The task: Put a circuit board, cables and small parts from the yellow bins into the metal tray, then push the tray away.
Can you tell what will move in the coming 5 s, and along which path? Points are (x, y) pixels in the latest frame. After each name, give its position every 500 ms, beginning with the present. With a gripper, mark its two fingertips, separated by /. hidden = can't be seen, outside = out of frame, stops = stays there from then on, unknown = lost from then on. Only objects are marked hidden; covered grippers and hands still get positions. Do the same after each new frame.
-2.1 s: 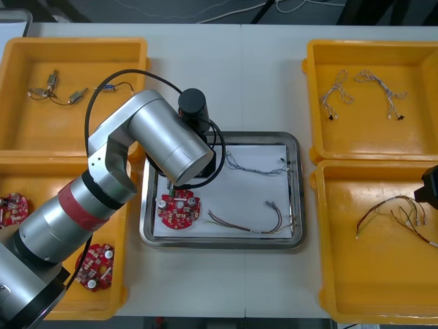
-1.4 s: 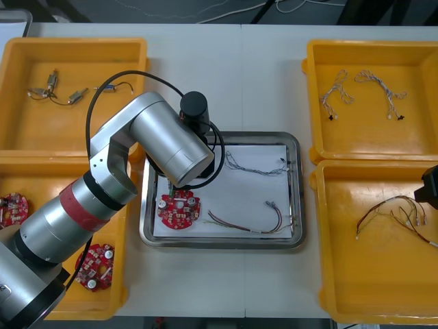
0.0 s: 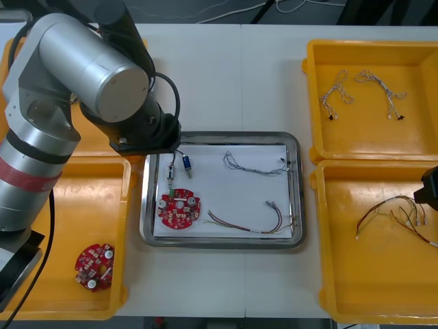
robot's left gripper: (172, 151)/(149, 153) (147, 131)/(123, 133) (119, 119)/(95, 120) (92, 113)/(68, 111) (77, 119)/(53, 118) (70, 122)/(45, 121) stops
robot's right gripper: (417, 200)/outside (383, 199)/(408, 196) (332, 190)/(354, 182) (311, 191)/(329, 177) (278, 209)/(292, 190) (233, 217)/(239, 194) (220, 235)/(223, 211) (219, 251)/(220, 226) (219, 260)/(219, 235) (218, 262)/(218, 238) (217, 251)/(217, 244)

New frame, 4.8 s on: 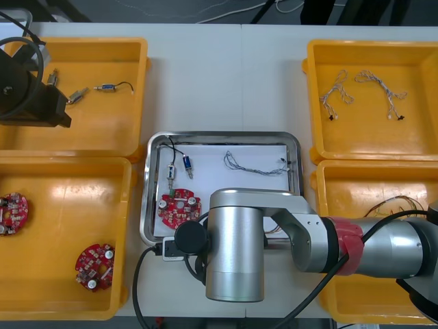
metal tray: (222, 190) (220, 189) (217, 176) (217, 159) (217, 142) (219, 124) (221, 109) (223, 98) (225, 87) (226, 75) (225, 70)
red round circuit board: (179, 208) (176, 209) (174, 196) (174, 177) (175, 158) (178, 140) (180, 124) (182, 116) (187, 105) (188, 93) (188, 89)
grey twisted cable: (255, 166) (251, 165) (248, 154) (248, 138) (249, 122) (252, 107) (254, 94) (252, 81) (254, 70) (255, 60) (255, 56)
multicoloured wire harness: (250, 221) (248, 220) (244, 206) (244, 189) (243, 172) (245, 154) (246, 138) (249, 126) (251, 115) (251, 103) (250, 99)
small blue solenoid with wire: (185, 162) (182, 162) (180, 149) (181, 133) (183, 116) (187, 99) (190, 85) (188, 77) (192, 67) (193, 56) (193, 52)
small silver solenoid with wire: (170, 171) (167, 171) (166, 159) (166, 141) (168, 124) (173, 106) (176, 92) (174, 85) (179, 74) (179, 63) (179, 59)
robot's right gripper: (217, 260)/(217, 239) (214, 249)/(214, 241) (210, 234)/(210, 227) (212, 217)/(212, 210) (206, 194)/(207, 188) (209, 173)/(210, 168) (210, 157)/(211, 152) (216, 145)/(216, 140) (220, 132)/(220, 127) (219, 119)/(220, 114) (219, 113)/(219, 108)

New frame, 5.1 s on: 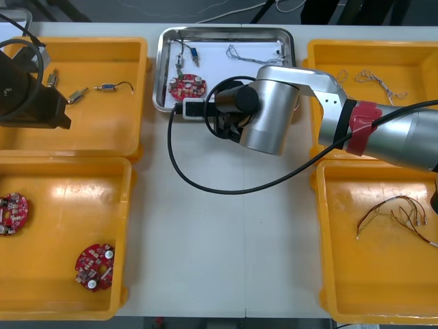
robot's right gripper: (219, 113)/(219, 109) (215, 122)/(216, 102) (211, 135)/(212, 114) (209, 141)/(211, 117) (237, 157)/(244, 133) (296, 163)/(311, 145) (349, 166)/(372, 159) (360, 178)/(386, 178) (379, 181)/(406, 183) (400, 185)/(427, 186) (410, 199)/(437, 201)

